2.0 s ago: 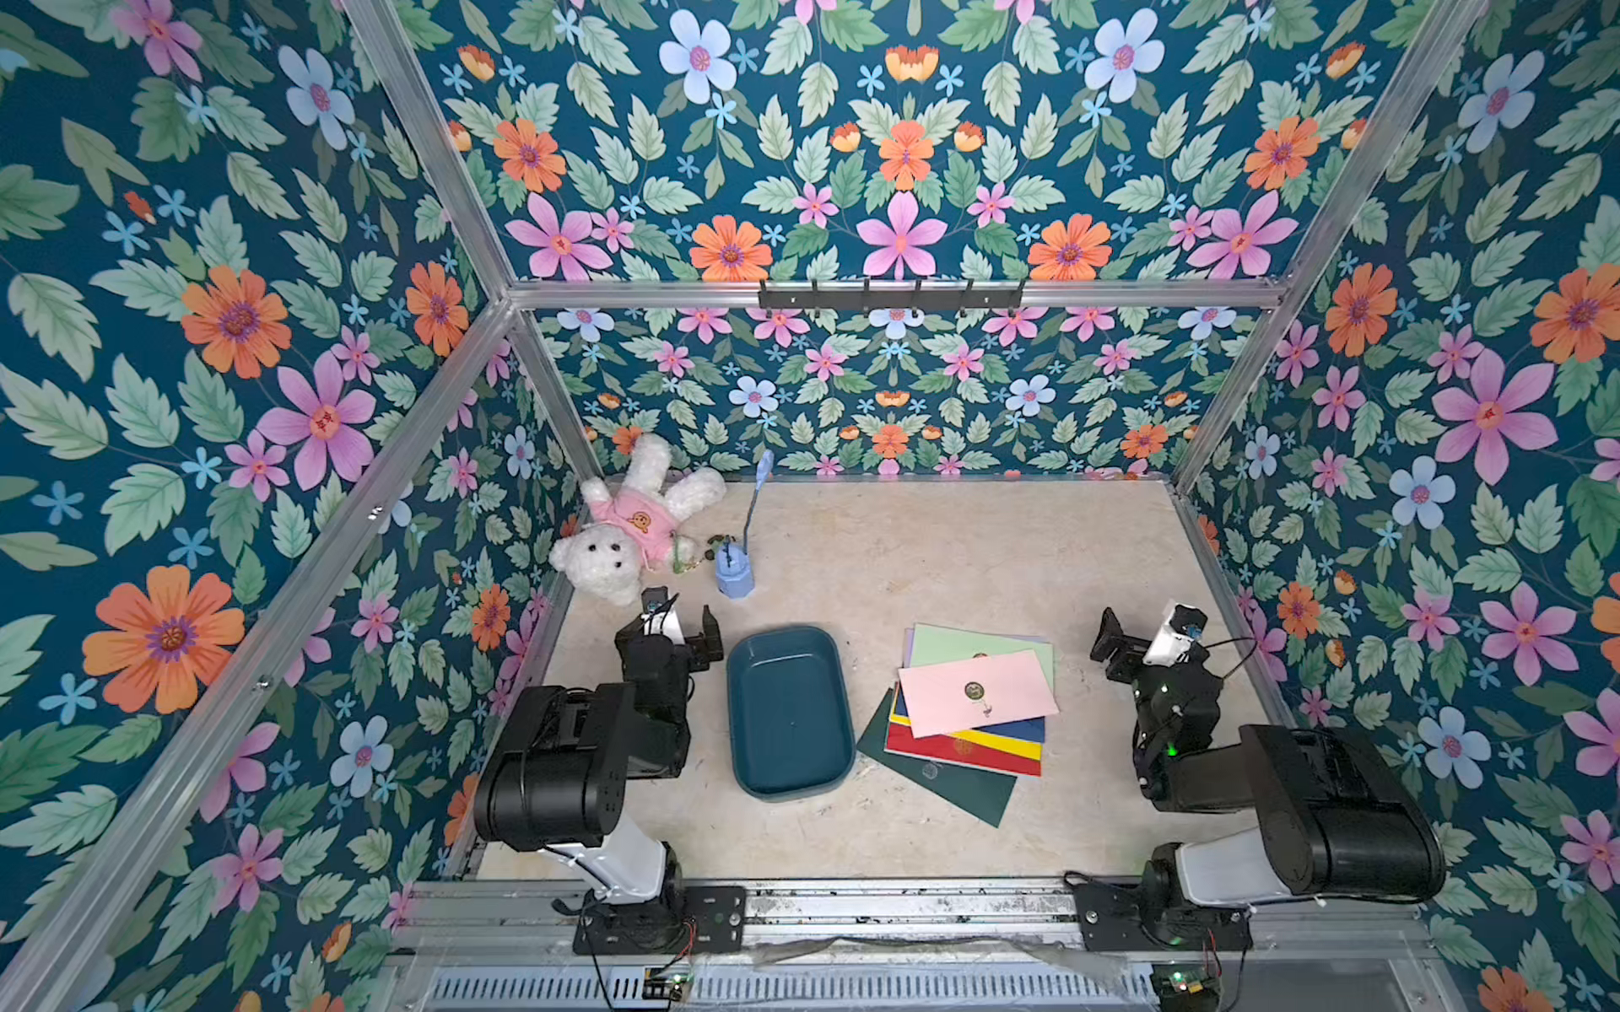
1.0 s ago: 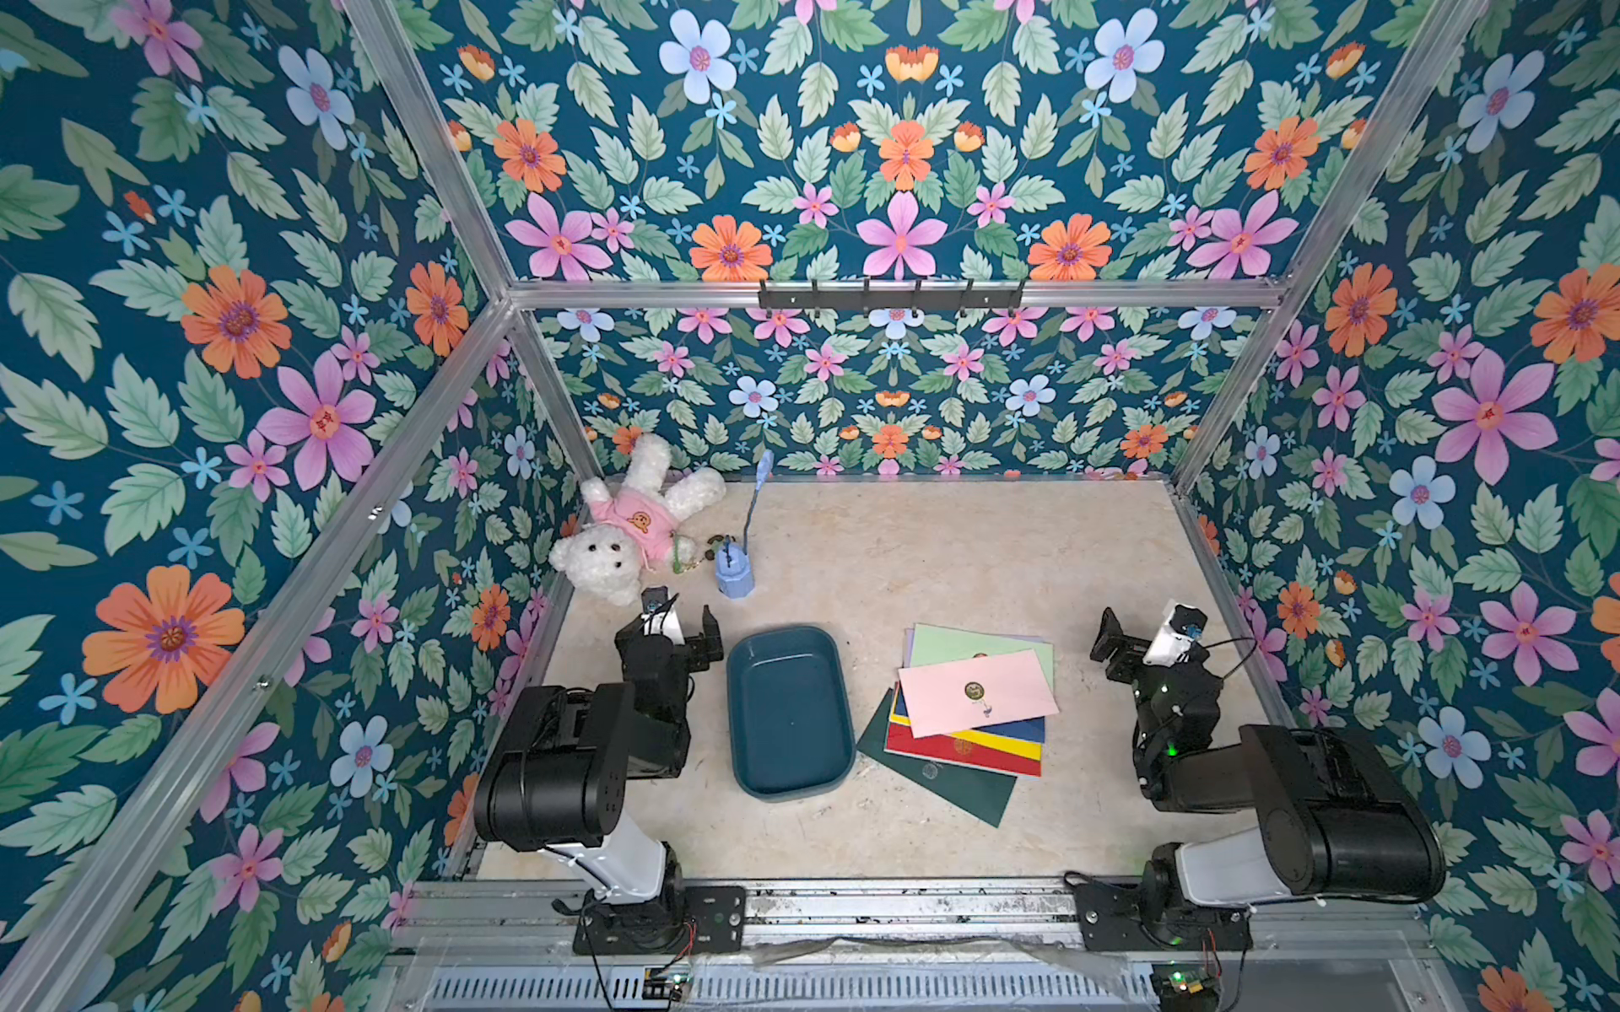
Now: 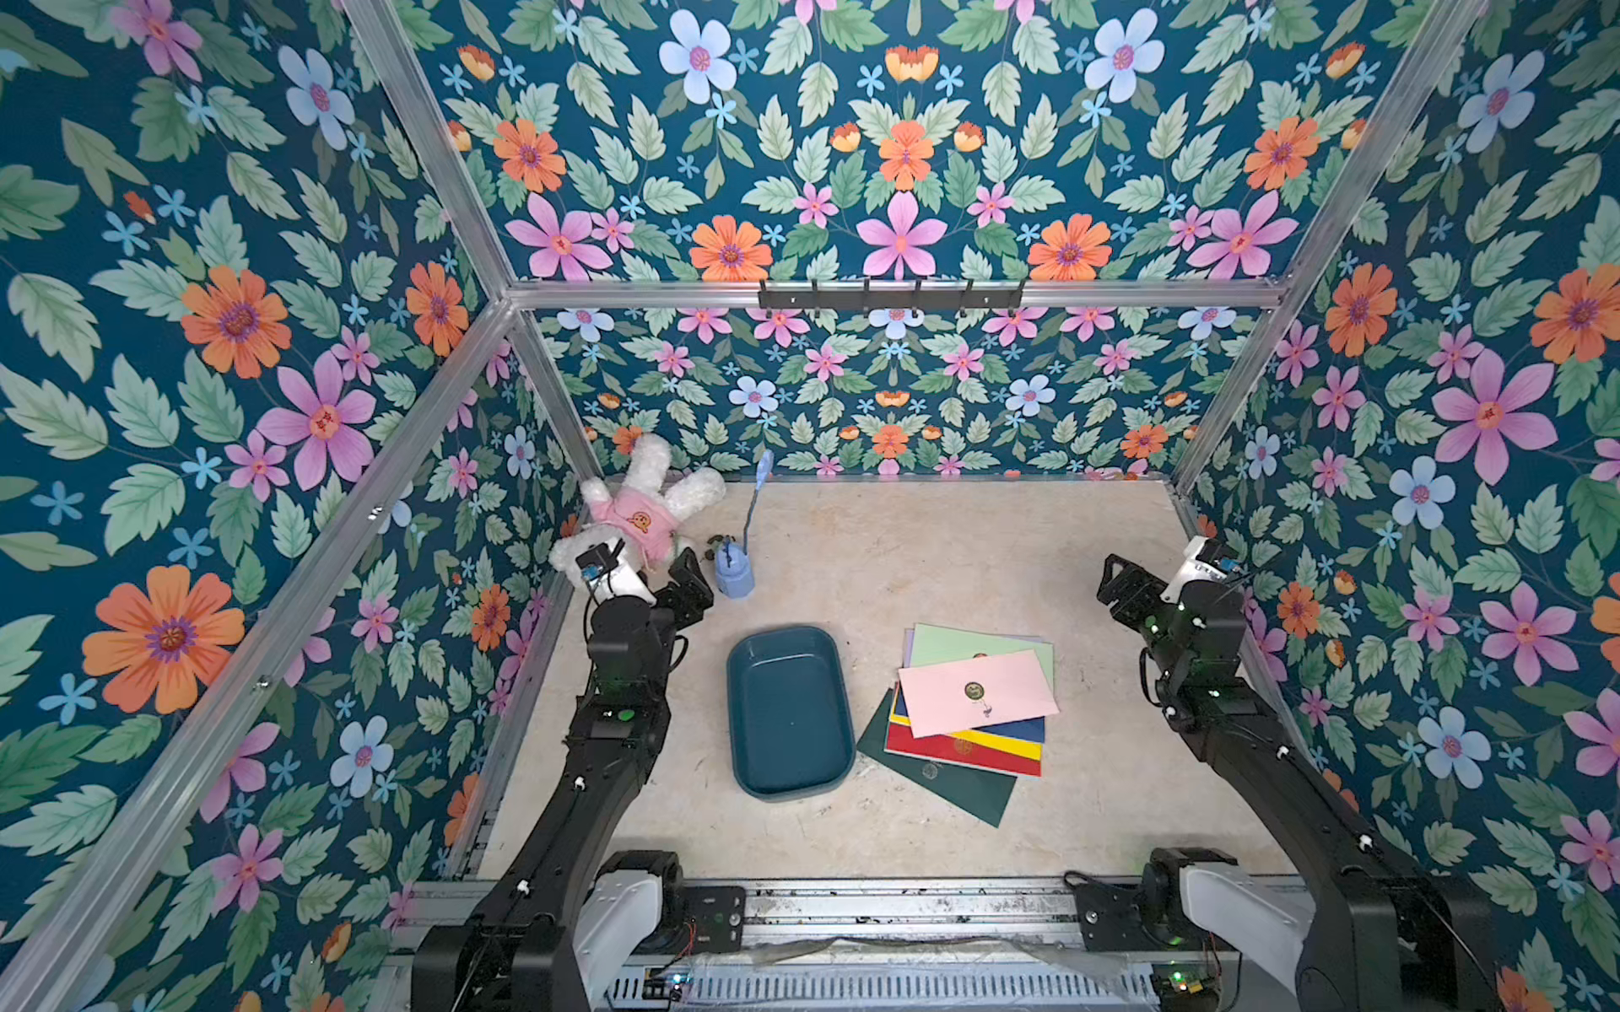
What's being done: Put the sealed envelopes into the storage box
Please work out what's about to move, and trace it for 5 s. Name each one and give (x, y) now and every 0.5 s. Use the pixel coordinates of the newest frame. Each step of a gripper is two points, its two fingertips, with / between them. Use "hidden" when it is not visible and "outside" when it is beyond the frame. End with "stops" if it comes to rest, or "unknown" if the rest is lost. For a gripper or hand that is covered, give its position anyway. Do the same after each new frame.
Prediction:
pink envelope: (977, 693) (977, 693) (977, 693) (977, 693) (978, 693) (980, 691) (983, 682) (994, 662) stops
robot's left gripper: (642, 574)/(688, 551) (888, 628)/(921, 628) (895, 661)/(928, 661) (889, 679)/(919, 678) (906, 674)/(934, 671) (914, 659)/(942, 656) (912, 655)/(940, 652) (855, 609)/(893, 605) (744, 683)/(784, 674) (714, 717)/(745, 708) (749, 648)/(789, 645)
robot's right gripper: (1109, 557)/(1155, 579) (1035, 632)/(1069, 646) (1022, 644)/(1052, 656) (1015, 660)/(1045, 671) (1013, 664)/(1040, 674) (1007, 650)/(1028, 661) (1017, 663)/(1017, 663) (1028, 618)/(1029, 619) stops

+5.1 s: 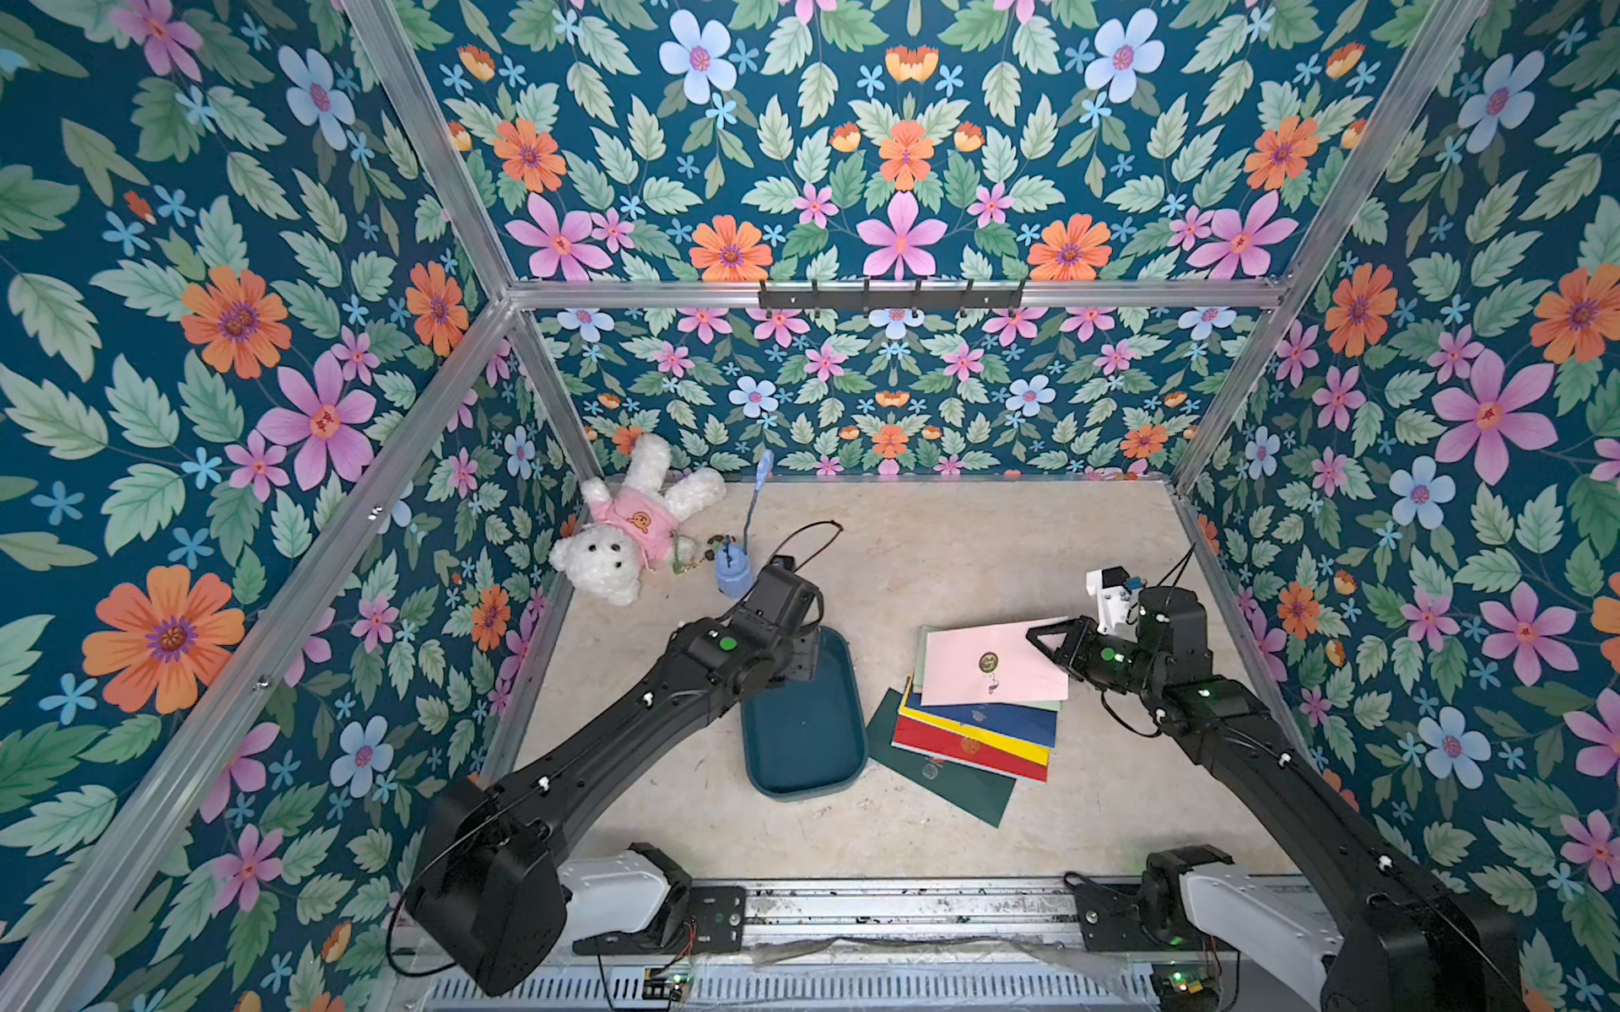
teal storage box: (802, 711) (802, 711) (809, 698) (818, 672) stops
pink envelope: (992, 663) (996, 673) (997, 677) (997, 673) (996, 663) (992, 648) (938, 661) (921, 688) (921, 708) (914, 711) (906, 681)
robot's left gripper: (765, 640)/(806, 644) (768, 626)/(794, 651) (779, 624)/(796, 644) (750, 632)/(753, 633) (737, 676)/(741, 676) (713, 607)/(749, 606) (841, 558)/(872, 601) (890, 621)/(902, 658) (881, 633)/(895, 672) (881, 669)/(892, 705) (886, 677)/(886, 678)
robot's right gripper: (1028, 631)/(1029, 631) (1030, 643)/(1031, 643) (1030, 647)/(1031, 648) (1029, 645)/(1030, 645) (1029, 631)/(1030, 632) (1026, 614)/(1027, 614) (970, 629)/(970, 628) (951, 651)/(951, 650) (945, 671)/(944, 670) (936, 676)/(936, 675) (939, 689)/(939, 637)

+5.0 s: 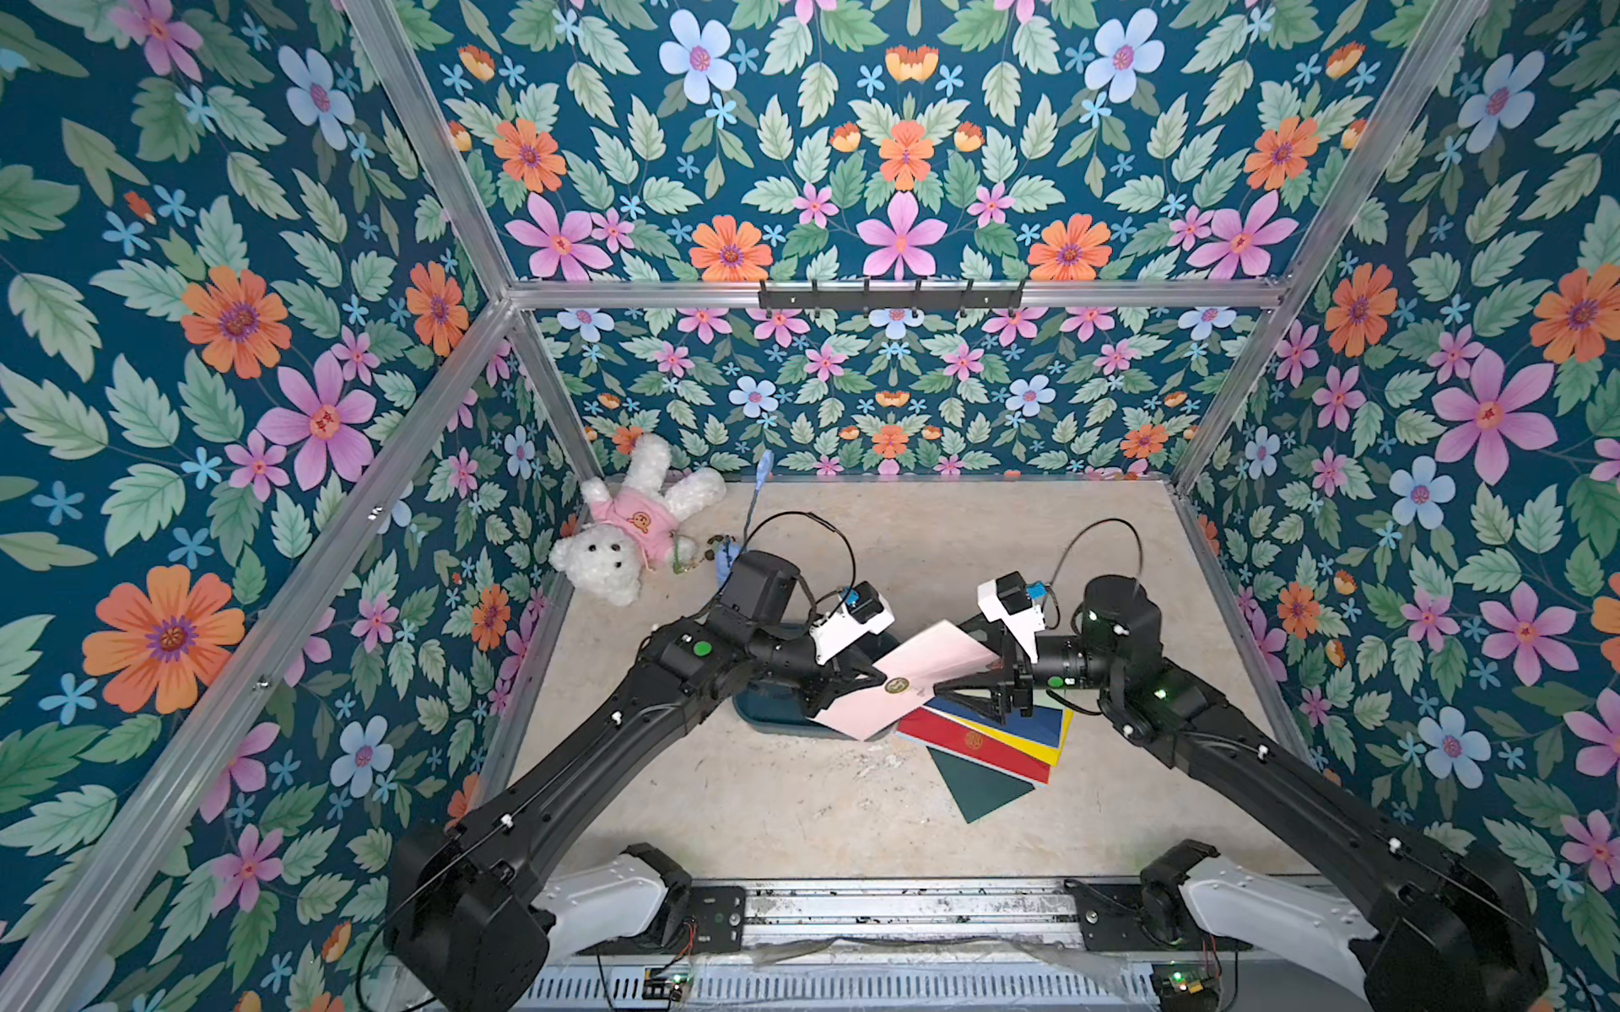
pink envelope: (906, 681) (896, 640) (888, 626) (866, 616) (845, 622) (834, 650) (827, 663) stops
robot's left gripper: (886, 677)/(886, 678) (869, 645)/(869, 646) (867, 633)/(868, 634) (737, 611)/(787, 613) (657, 657)/(716, 646) (659, 661)/(718, 651) stops
robot's right gripper: (939, 689)/(939, 637) (944, 691)/(940, 646) (933, 656)/(932, 649) (889, 597)/(889, 596) (855, 612)/(855, 611) (840, 641)/(840, 640) (830, 652)/(830, 651) (824, 647)/(824, 646) (828, 657)/(828, 656) (828, 665)/(825, 643) (826, 613)/(831, 582)

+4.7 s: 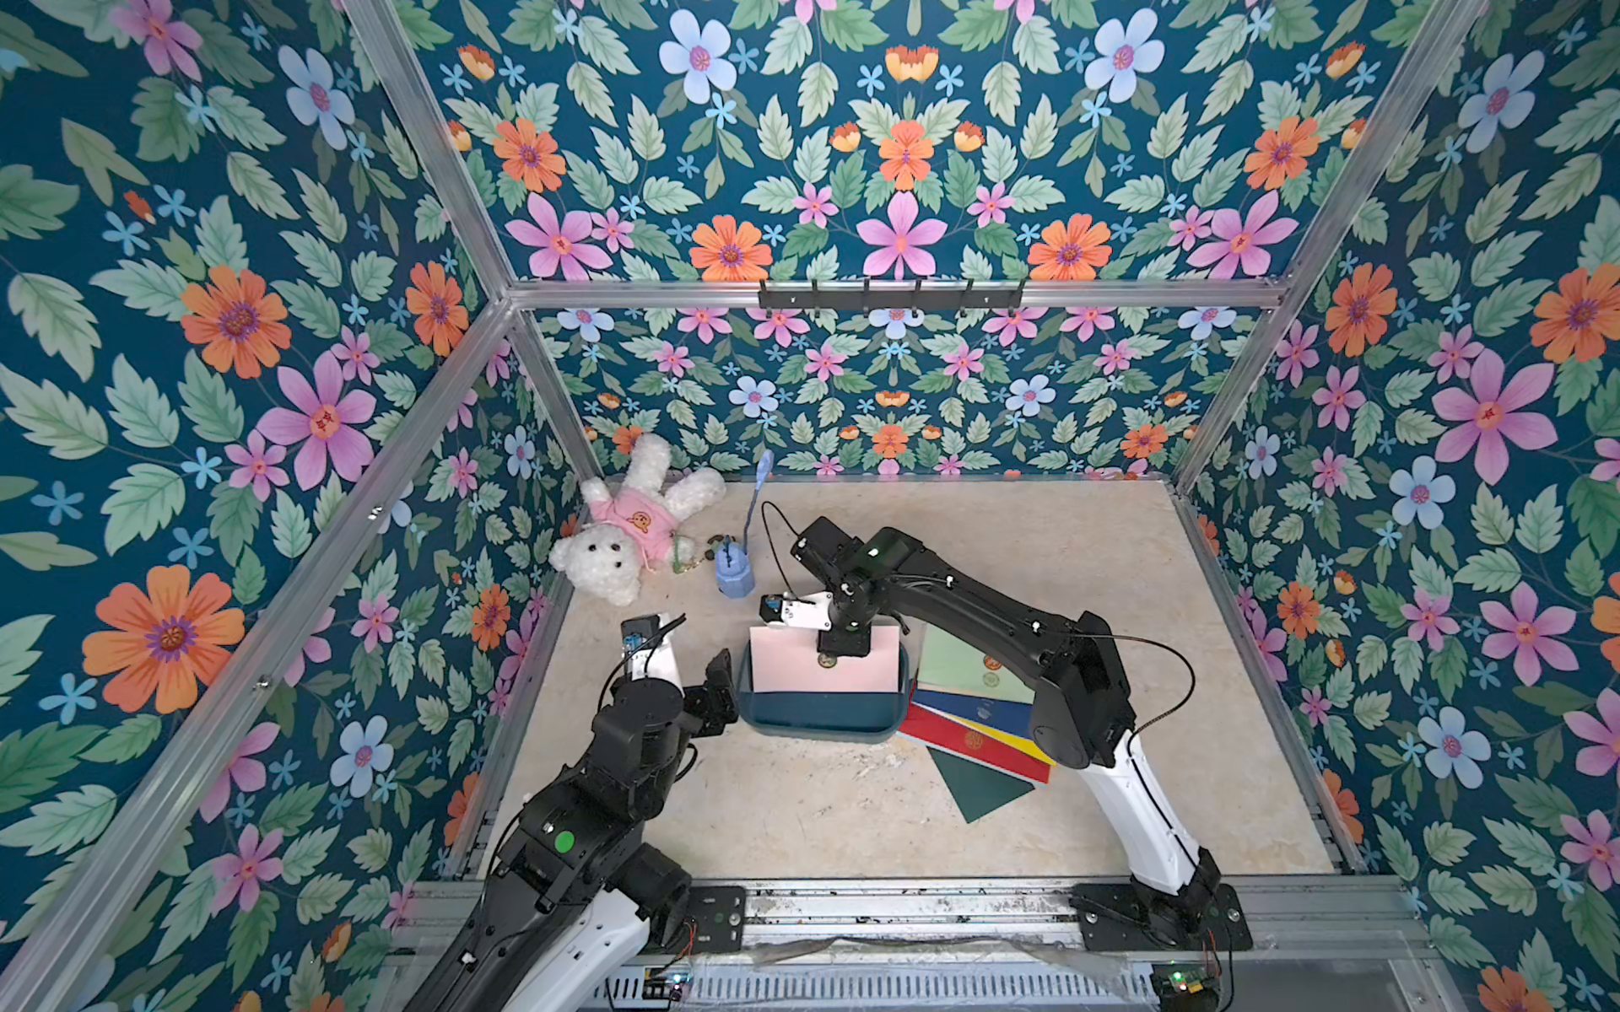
light green envelope: (992, 665) (992, 665) (992, 665) (992, 665) (992, 665) (992, 665) (997, 655) (1002, 625) (1000, 622) stops
blue envelope: (990, 698) (990, 698) (990, 698) (990, 698) (990, 698) (990, 698) (996, 683) (1005, 650) (1007, 645) stops
yellow envelope: (995, 708) (995, 708) (995, 708) (995, 708) (995, 708) (995, 708) (1001, 693) (1012, 660) stops
red envelope: (982, 721) (982, 721) (982, 721) (982, 721) (982, 721) (982, 721) (990, 707) (1010, 678) (1023, 673) stops
dark green envelope: (964, 739) (964, 739) (964, 739) (964, 739) (964, 739) (964, 739) (978, 721) (1002, 691) (1015, 683) stops
robot's left gripper: (669, 661)/(729, 654) (682, 660)/(739, 656) (824, 629)/(861, 635) (925, 582)/(957, 590) (922, 588)/(952, 596) (896, 583)/(928, 590) (893, 583)/(925, 591) (902, 584)/(934, 591) (935, 572)/(965, 579) (929, 557)/(965, 562) (945, 588)/(973, 592)
robot's right gripper: (827, 655)/(825, 626) (854, 590)/(869, 562) (1023, 632)/(1057, 631) (1038, 653)/(1072, 666) (966, 713)/(987, 716) (934, 783)/(944, 784) (943, 780)/(950, 780) (1006, 730)/(1015, 732) (1054, 662)/(1079, 675) (1037, 639)/(1062, 659) (1024, 624)/(1046, 643)

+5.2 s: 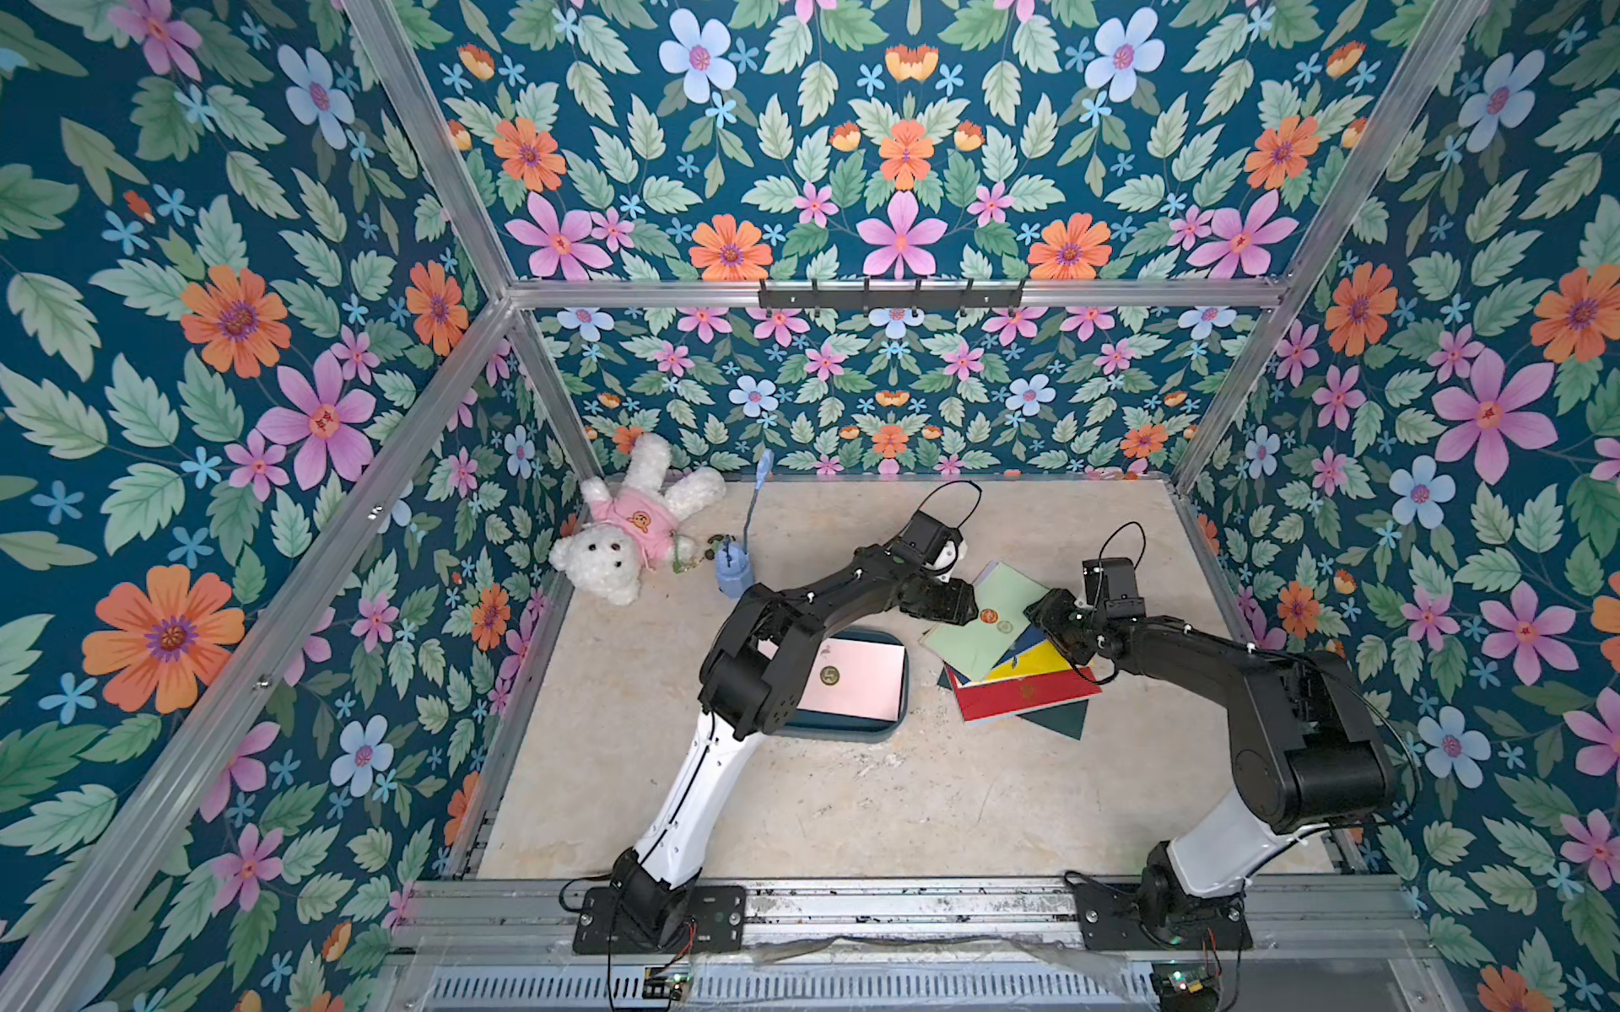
light green envelope: (990, 620) (1000, 627) (1000, 627) (1000, 627) (1000, 627) (1000, 626) (1002, 619) (970, 618) (917, 620) (864, 622) (837, 653)
robot's left gripper: (950, 609)/(978, 613) (957, 618)/(987, 623) (956, 628)/(985, 631) (960, 633)/(988, 636) (963, 634)/(989, 638) (965, 635)/(990, 638) (965, 634)/(990, 638) (965, 628)/(993, 632) (887, 562)/(925, 565) (716, 627)/(761, 617) (692, 648)/(740, 641)
robot's right gripper: (1023, 612)/(1044, 630) (1037, 608)/(1063, 625) (1036, 613)/(1063, 631) (1015, 617)/(1037, 634) (1009, 625)/(1031, 642) (1009, 617)/(1029, 633) (1013, 617)/(1023, 625) (1012, 615)/(1013, 616) (984, 562)/(985, 561) (884, 606)/(884, 605) (850, 648)/(850, 646)

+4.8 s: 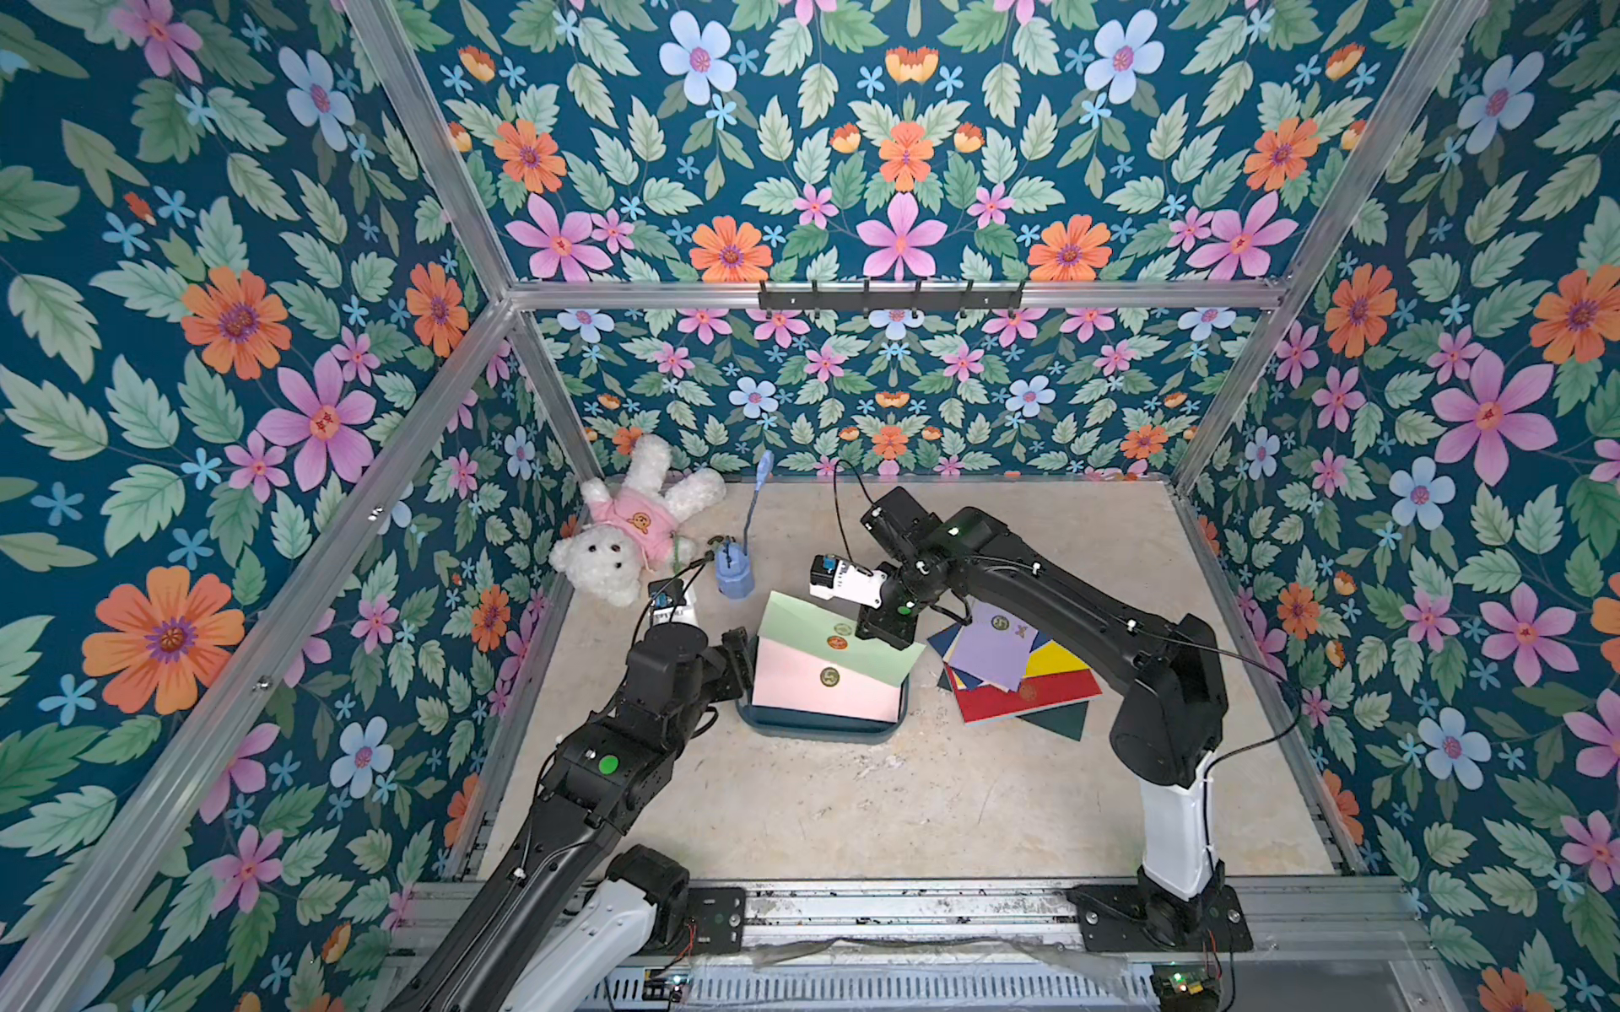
light green envelope: (840, 640) (832, 672) stops
robot's left gripper: (697, 640)/(745, 632) (691, 651)/(741, 645) (701, 654)/(751, 648) (818, 603)/(851, 602) (945, 583)/(968, 585) (957, 609)/(976, 610) stops
robot's right gripper: (856, 634)/(857, 632) (843, 662)/(843, 661) (845, 645)/(849, 626) (997, 603)/(1022, 603) (1021, 628)/(1043, 642) (1013, 636)/(1033, 651) (1006, 625)/(1022, 639) (1007, 615)/(1023, 629) stops

